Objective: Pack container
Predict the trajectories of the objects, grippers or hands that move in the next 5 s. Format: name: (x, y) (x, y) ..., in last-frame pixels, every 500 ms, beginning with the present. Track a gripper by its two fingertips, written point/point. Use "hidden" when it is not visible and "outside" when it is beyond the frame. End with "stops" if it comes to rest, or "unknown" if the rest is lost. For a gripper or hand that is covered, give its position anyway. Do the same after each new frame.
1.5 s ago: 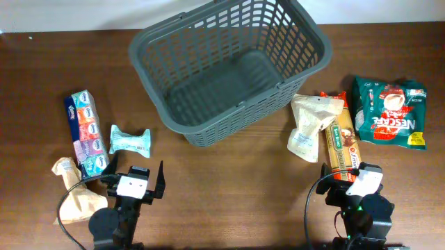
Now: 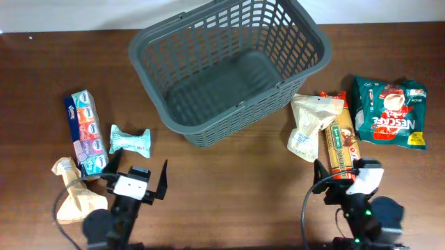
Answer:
robot's left gripper: (126, 150)/(165, 162) (108, 92)/(157, 115) (155, 112)/(166, 124) (160, 119)/(162, 120) (166, 93)/(166, 93) (239, 155)/(239, 155) (219, 163)/(219, 163) (209, 146)/(209, 146) (210, 147)/(210, 147) (213, 146)/(213, 146) (215, 146)/(215, 146)
robot's right gripper: (318, 161)/(352, 160) (334, 122)/(374, 116) (344, 120)/(348, 119) (349, 121)/(349, 121) (368, 92)/(368, 92) (358, 61)/(358, 61) (361, 46)/(361, 46) (337, 51)/(337, 51) (311, 70)/(311, 70) (311, 55)/(311, 55) (306, 56)/(306, 56)

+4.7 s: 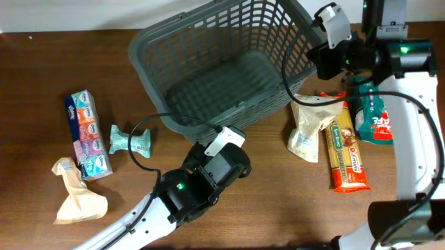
grey plastic basket: (230, 69) (230, 69) (238, 65) (248, 60) stops
robot's left gripper: (214, 145)/(214, 145) (216, 146)/(216, 146) (205, 137)/(205, 137) (191, 117)/(191, 117) (186, 112)/(193, 115) (126, 112)/(174, 121) (74, 117)/(129, 111) (101, 117)/(146, 113) (87, 107)/(132, 99) (88, 113)/(132, 107) (103, 119)/(144, 118)
robot's right gripper: (308, 54)/(308, 54) (307, 59)/(307, 59) (306, 70)/(306, 70) (307, 81)/(307, 81) (302, 82)/(311, 77) (312, 53)/(336, 46) (379, 95)/(416, 103) (411, 147)/(443, 169) (392, 160)/(420, 185) (396, 124)/(422, 151) (408, 92)/(444, 105)

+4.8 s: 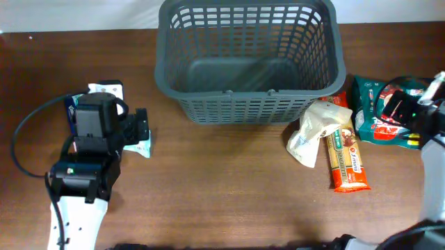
green Nescafe bag: (389, 112) (389, 112) (389, 111) (388, 106) (385, 102) (389, 87) (387, 35) (277, 37) (265, 59) (263, 67) (261, 75)
robot's left gripper: (94, 115)/(138, 112) (104, 119)/(146, 118) (108, 122)/(149, 122) (110, 125)/(151, 126) (110, 125)/(151, 126) (110, 125)/(151, 126) (110, 125)/(151, 126) (111, 127)/(151, 128) (111, 128)/(152, 131) (109, 128)/(150, 131) (61, 141)/(105, 133)
robot's right gripper: (393, 102)/(428, 117) (412, 105)/(443, 118) (390, 108)/(418, 119) (396, 111)/(397, 111) (394, 110)/(395, 111) (408, 90)/(409, 91) outside (291, 10)/(292, 9) (277, 45)/(278, 44) outside outside

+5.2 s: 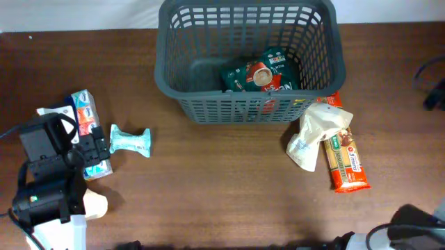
orange spaghetti packet: (340, 142) (340, 142) (340, 142) (340, 142) (340, 142) (344, 138) (347, 130) (406, 115) (335, 79) (265, 43) (249, 77)
robot's left gripper: (50, 147)/(96, 136) (59, 147)/(103, 137) (60, 145)/(104, 136) (59, 143)/(104, 135) (59, 143)/(103, 134) (59, 143)/(103, 134) (59, 143)/(103, 134) (59, 142)/(103, 134) (61, 141)/(106, 133) (65, 140)/(109, 132) (66, 141)/(110, 133)
robot's right gripper: (429, 103)/outside (339, 150)/(371, 151) (328, 155)/(355, 153) (330, 151)/(351, 150) (328, 150)/(350, 147) (331, 145)/(351, 140) (342, 134)/(344, 133) (401, 118)/(405, 119) outside (265, 46)/(267, 43) (253, 87)/(253, 84)

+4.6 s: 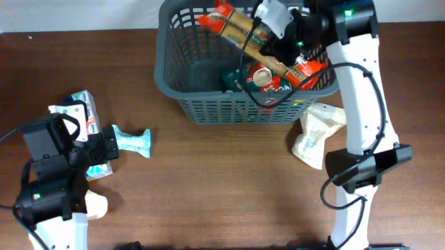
green Nescafe bag: (261, 78) (262, 82) (264, 87) stops
orange spaghetti packet: (261, 46) (249, 84) (249, 112) stops
robot's right gripper: (262, 49)/(264, 46) (253, 95)/(253, 93) (249, 105)/(254, 78) (373, 18)/(417, 27) (408, 80)/(442, 102) (370, 107)/(395, 131) (345, 82)/(361, 110) (337, 100)/(348, 127) (328, 98)/(336, 125) (332, 109)/(332, 109) (327, 84)/(327, 84)

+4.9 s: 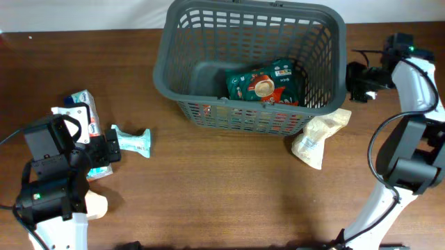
grey plastic basket: (251, 66) (251, 66) (226, 62) stops
green Nescafe bag: (264, 87) (264, 87) (241, 83) stops
orange spaghetti packet: (249, 113) (249, 113) (228, 111) stops
cream pouch with white label: (318, 133) (318, 133) (318, 133) (318, 133) (318, 133) (318, 133) (317, 135) (315, 135) (311, 135) (308, 137) (332, 144)
robot's right gripper: (328, 87)/(328, 87) (322, 69)/(322, 69) (294, 55)/(294, 55) (333, 78)/(334, 87) (328, 117)/(358, 125) (319, 107)/(347, 117) (305, 111)/(333, 125) (318, 123)/(348, 134) (302, 108)/(321, 132) (297, 125)/(315, 148) (308, 137)/(309, 139)

